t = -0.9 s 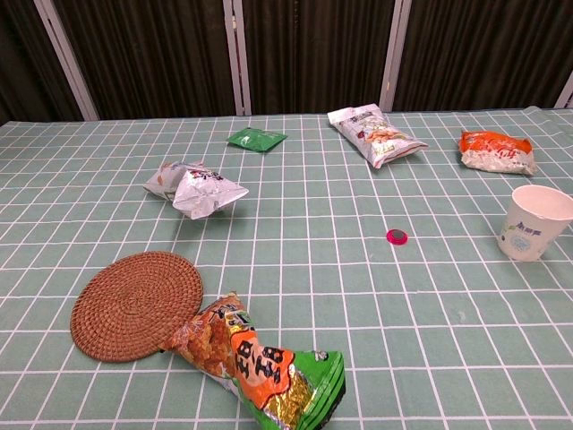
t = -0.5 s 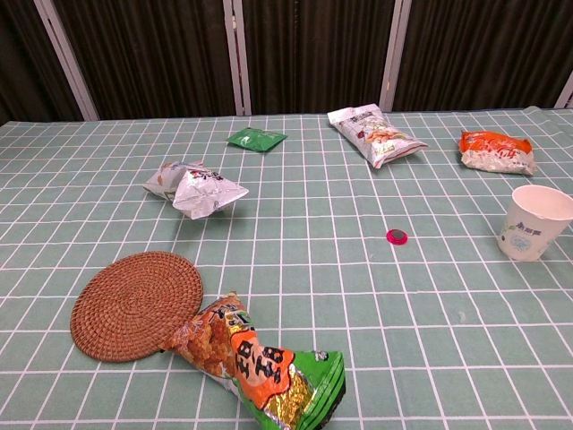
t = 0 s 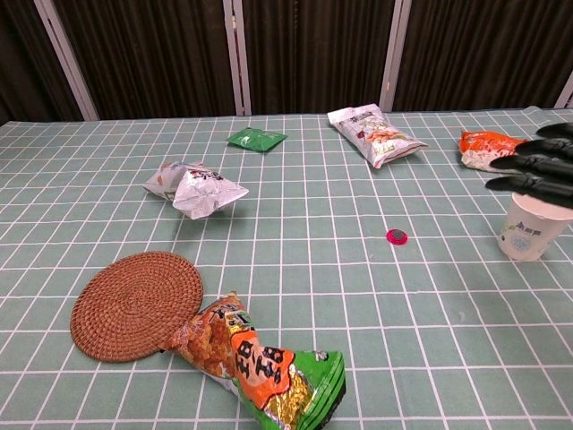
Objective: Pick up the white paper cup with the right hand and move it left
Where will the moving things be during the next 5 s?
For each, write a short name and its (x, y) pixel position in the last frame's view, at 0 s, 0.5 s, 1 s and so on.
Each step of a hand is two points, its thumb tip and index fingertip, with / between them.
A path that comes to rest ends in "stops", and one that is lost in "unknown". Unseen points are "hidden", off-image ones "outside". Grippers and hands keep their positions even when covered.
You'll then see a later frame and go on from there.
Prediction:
white paper cup: (534, 223) (534, 223) (537, 223) (544, 222) (528, 223) (504, 238) (489, 248) (479, 241) (475, 236) (477, 236) (466, 220)
five-fingered robot hand: (571, 242)/(485, 185) (569, 269)/(455, 239) (570, 260)/(468, 234) (565, 251)/(490, 230) (532, 246)/(484, 222) (503, 264)/(457, 228) (514, 286)/(437, 219) (522, 279)/(417, 221) (502, 264)/(396, 233) (486, 258)/(404, 235) (473, 241)/(399, 213)

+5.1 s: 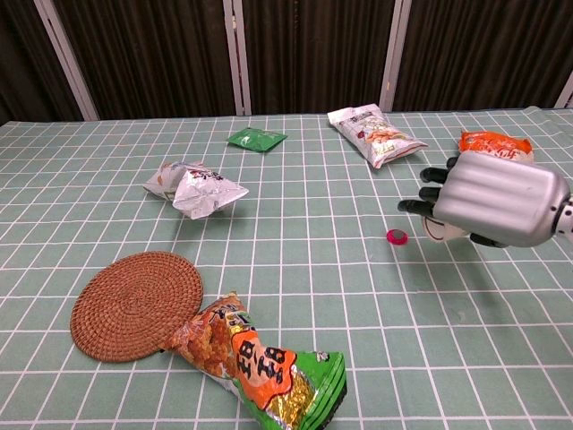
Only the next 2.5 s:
white paper cup: (463, 216) (425, 178) (395, 186) (390, 201) (397, 211) (403, 222)
five-fingered robot hand: (470, 237)/(397, 207) (416, 193)/(380, 138) (383, 200)/(361, 140) (378, 214)/(357, 156) (384, 226)/(360, 157) (388, 236)/(361, 152)

